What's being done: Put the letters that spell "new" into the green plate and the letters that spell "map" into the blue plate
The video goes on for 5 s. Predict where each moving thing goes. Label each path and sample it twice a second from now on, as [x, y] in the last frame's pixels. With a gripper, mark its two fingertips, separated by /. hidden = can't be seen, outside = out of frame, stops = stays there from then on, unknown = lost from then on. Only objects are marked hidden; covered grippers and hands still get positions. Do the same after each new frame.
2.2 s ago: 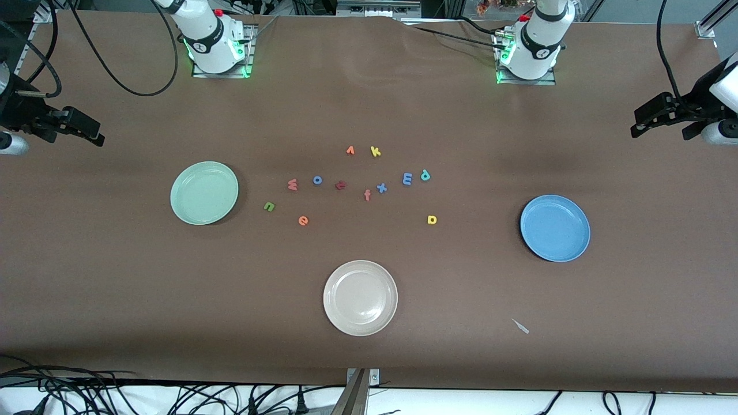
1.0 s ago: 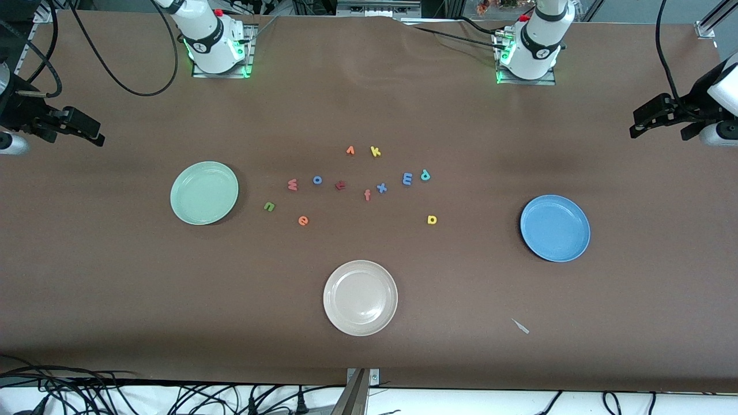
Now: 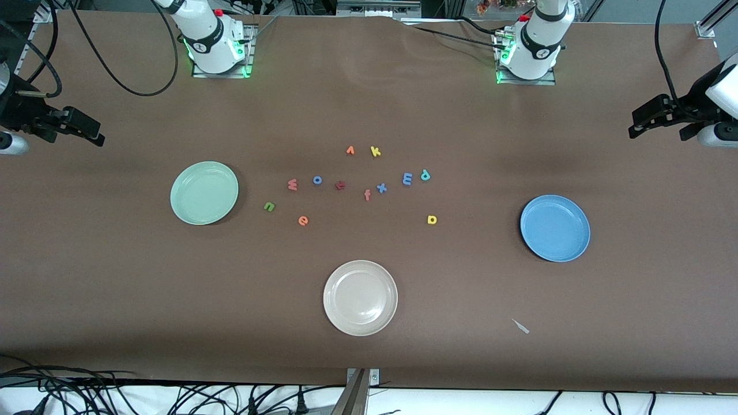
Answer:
robot's left gripper: [631, 133]/[678, 136] [631, 134]/[678, 136] [631, 134]/[678, 136] [631, 134]/[678, 136] [630, 134]/[677, 136] [630, 134]/[677, 136] [630, 134]/[677, 136] [629, 135]/[676, 137] [626, 142]/[672, 144] [614, 148]/[660, 152] [546, 172]/[586, 180]
robot's right gripper: [57, 139]/[101, 142] [57, 139]/[101, 142] [57, 139]/[101, 142] [57, 139]/[101, 142] [57, 139]/[100, 142] [57, 139]/[100, 142] [57, 139]/[100, 142] [57, 139]/[100, 142] [58, 138]/[101, 142] [102, 143]/[141, 155] [184, 181]/[217, 192]

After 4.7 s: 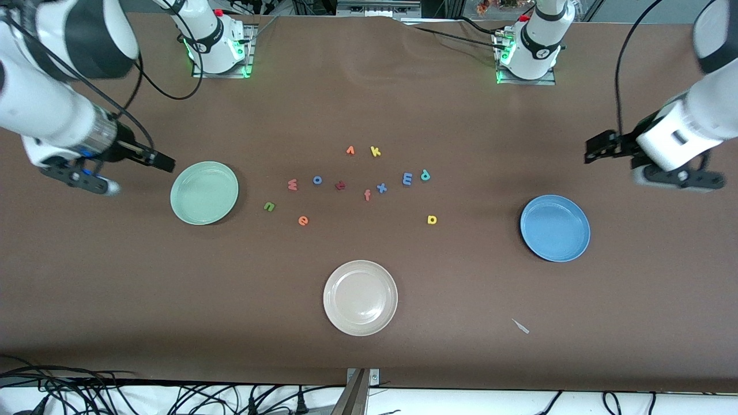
green letter n: [270, 206] [270, 206] [270, 206] hidden hidden hidden hidden hidden [210, 186] stops
robot's left gripper: [586, 159]/[629, 164] [511, 178]/[551, 185] [451, 179]/[487, 186] [428, 172]/[460, 177] [418, 174]/[448, 178] [415, 170]/[443, 175] [416, 170]/[441, 174] [415, 172]/[436, 174] [416, 173]/[432, 175] stops
robot's right gripper: [136, 155]/[172, 168] [210, 191]/[240, 206] [253, 198]/[272, 213] [260, 200]/[276, 213] [266, 207]/[272, 211] [226, 204]/[234, 208] [205, 185]/[214, 190] [203, 187]/[228, 200] [263, 180]/[282, 201] [273, 178]/[295, 193] [273, 178]/[300, 185]

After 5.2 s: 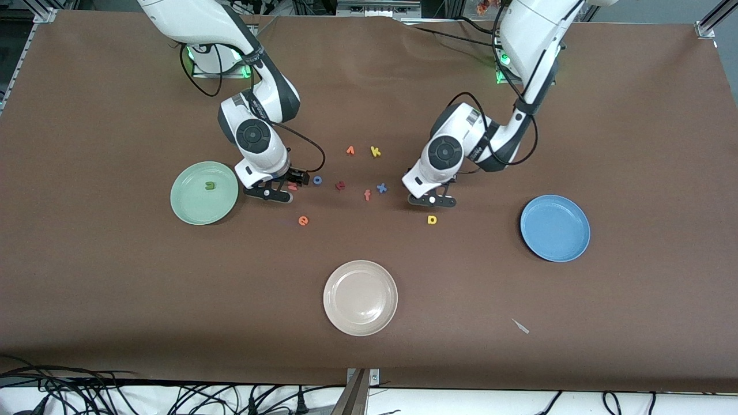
pink letter w: [293, 184] [293, 184] [292, 185] [292, 187] hidden hidden [221, 194] hidden hidden hidden [221, 194]
robot's left gripper: [423, 179]/[433, 180] [466, 189]/[476, 192] [536, 202]/[545, 207] [545, 211]/[556, 218] [529, 211]/[558, 225] [478, 212]/[509, 219] [425, 208]/[454, 209] [420, 216]/[448, 215] [421, 220]/[445, 219] [423, 219]/[438, 219] [427, 220]/[437, 220]
robot's right gripper: [273, 178]/[300, 183] [279, 180]/[295, 183] [283, 185]/[297, 187] [286, 188]/[294, 189] [222, 193]/[231, 193] [211, 192]/[220, 192] [205, 194]/[234, 195] [250, 202]/[278, 214] [285, 212]/[305, 225] [293, 214]/[309, 225] [300, 218]/[306, 223]

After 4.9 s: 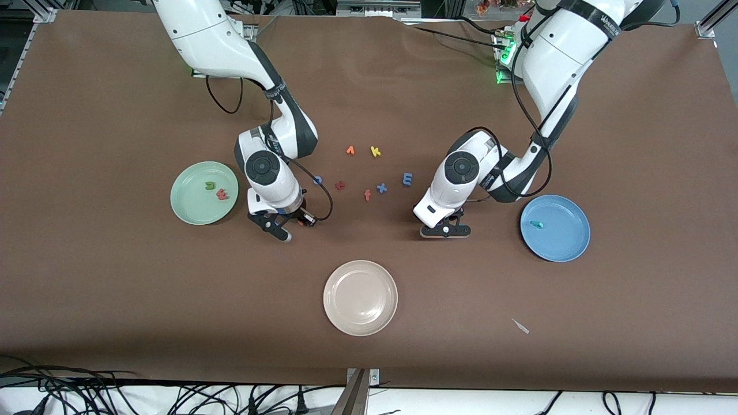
robot's left gripper: [426, 220]/[438, 220] [430, 221]/[439, 221] [475, 223]/[485, 225] [528, 218]/[537, 223] [543, 215]/[556, 225] [480, 207]/[509, 219] [427, 189]/[456, 197] [401, 172]/[430, 178] [396, 175]/[424, 180] [395, 176]/[421, 182] [399, 176]/[415, 179]
robot's right gripper: [299, 218]/[306, 222] [273, 216]/[281, 220] [194, 200]/[203, 201] [186, 191]/[197, 192] [168, 196]/[198, 200] [133, 196]/[172, 199] [55, 169]/[97, 174] [60, 138]/[105, 142] stops

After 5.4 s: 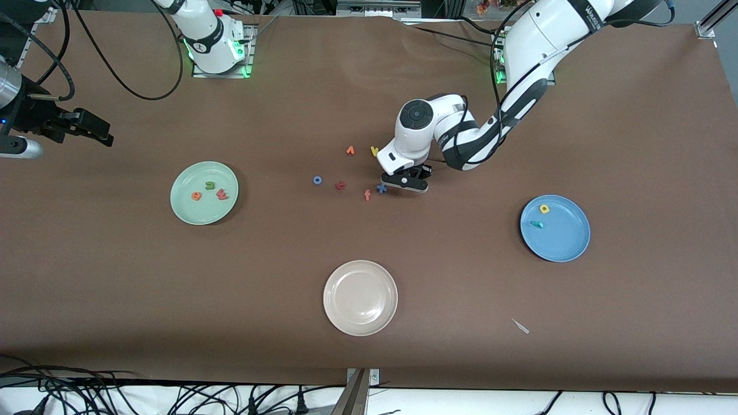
robot's left gripper: [402, 177]/[411, 179] [430, 188]/[439, 190] [510, 198]/[518, 202] [557, 201]/[567, 209] [571, 197]/[598, 215] [596, 194]/[628, 211] [602, 182]/[637, 192] [618, 162]/[662, 165] [636, 131]/[687, 132] [629, 143]/[677, 145] [623, 143]/[672, 146]

